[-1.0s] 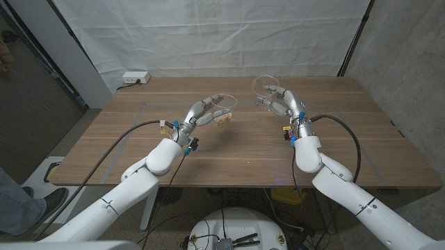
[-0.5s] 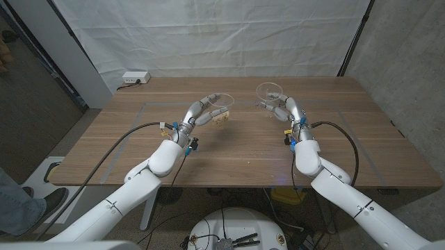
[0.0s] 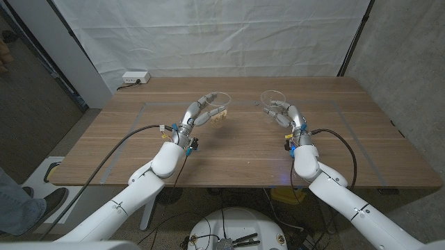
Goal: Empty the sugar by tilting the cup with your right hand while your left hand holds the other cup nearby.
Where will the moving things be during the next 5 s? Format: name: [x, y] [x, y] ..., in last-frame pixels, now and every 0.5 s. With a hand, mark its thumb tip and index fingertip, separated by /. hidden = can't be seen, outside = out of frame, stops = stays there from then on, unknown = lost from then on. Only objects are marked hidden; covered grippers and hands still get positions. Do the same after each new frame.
clear cup with sugar cubes: [218, 108] [218, 111] [219, 112] [219, 112] [219, 112] [219, 112] [219, 112] [219, 113] [219, 114] stops
empty clear plastic cup: [273, 106] [275, 112] [275, 115] stops
left robot hand: [225, 108]/[217, 94] [226, 110]/[217, 96] [226, 112]/[218, 98] [226, 112]/[218, 98] [226, 112]/[218, 98] [225, 112]/[218, 99] [225, 112]/[218, 99] [225, 113]/[217, 99] [226, 114]/[217, 99] [227, 117]/[219, 101] [227, 118]/[219, 103]
right robot hand: [264, 109]/[270, 102] [266, 114]/[273, 108] [267, 117]/[274, 111] [267, 119]/[274, 112] [267, 121]/[275, 112] [267, 121]/[277, 113] stops

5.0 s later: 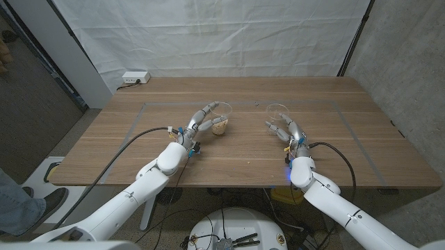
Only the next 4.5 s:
left robot hand: [227, 118]/[219, 103] [228, 119]/[219, 104] [228, 119]/[219, 104] [227, 120]/[219, 105] [227, 121]/[218, 105] [224, 122]/[214, 105] [222, 123]/[210, 105] [217, 123]/[206, 105] [216, 122]/[205, 104] [214, 121]/[204, 104]

